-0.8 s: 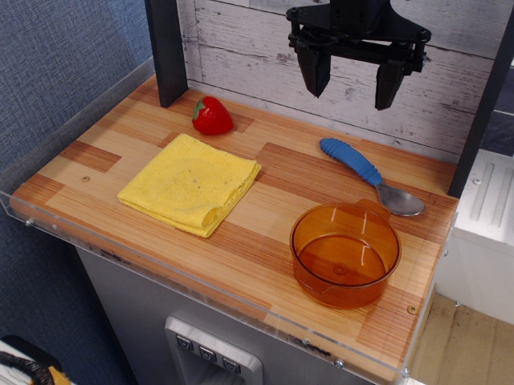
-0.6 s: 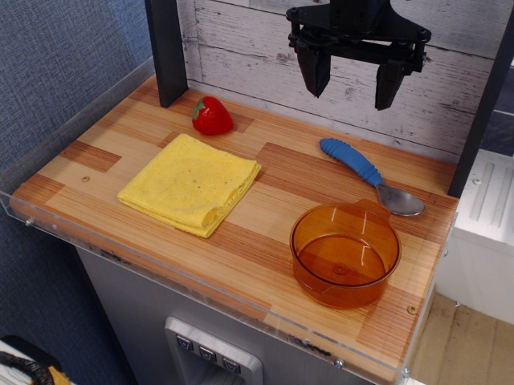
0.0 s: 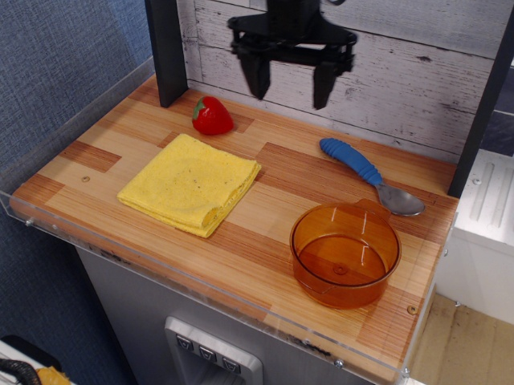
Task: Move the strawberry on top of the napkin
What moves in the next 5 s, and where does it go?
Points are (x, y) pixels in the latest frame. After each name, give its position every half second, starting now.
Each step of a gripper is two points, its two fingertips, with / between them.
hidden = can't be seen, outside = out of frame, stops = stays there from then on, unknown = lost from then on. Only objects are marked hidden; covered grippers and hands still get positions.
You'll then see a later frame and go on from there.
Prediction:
red toy strawberry: (212, 116) (212, 116) (212, 116) (211, 116) (206, 115) (200, 114) (198, 104) (194, 104) (192, 130) (188, 155) (180, 166)
black robot gripper: (260, 99)/(319, 109) (204, 94)/(258, 101) (190, 103)/(241, 109) (178, 111)/(227, 115) (178, 115)/(220, 118) (178, 118)/(214, 121) (176, 110)/(211, 112) (172, 109)/(210, 111) (169, 136)/(211, 137) (163, 163)/(207, 163) (151, 172)/(201, 168)

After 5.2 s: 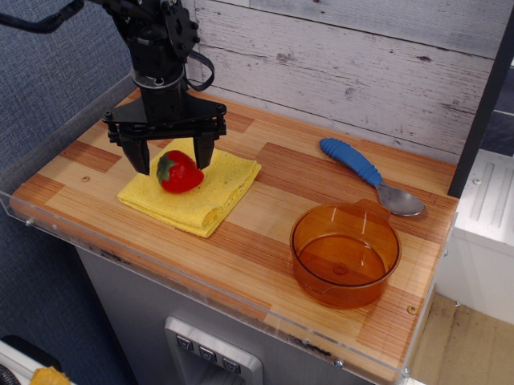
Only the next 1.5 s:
black robot gripper: (146, 175)/(202, 168) (129, 154)/(192, 149) (86, 128)/(159, 117) (83, 145)/(159, 124)

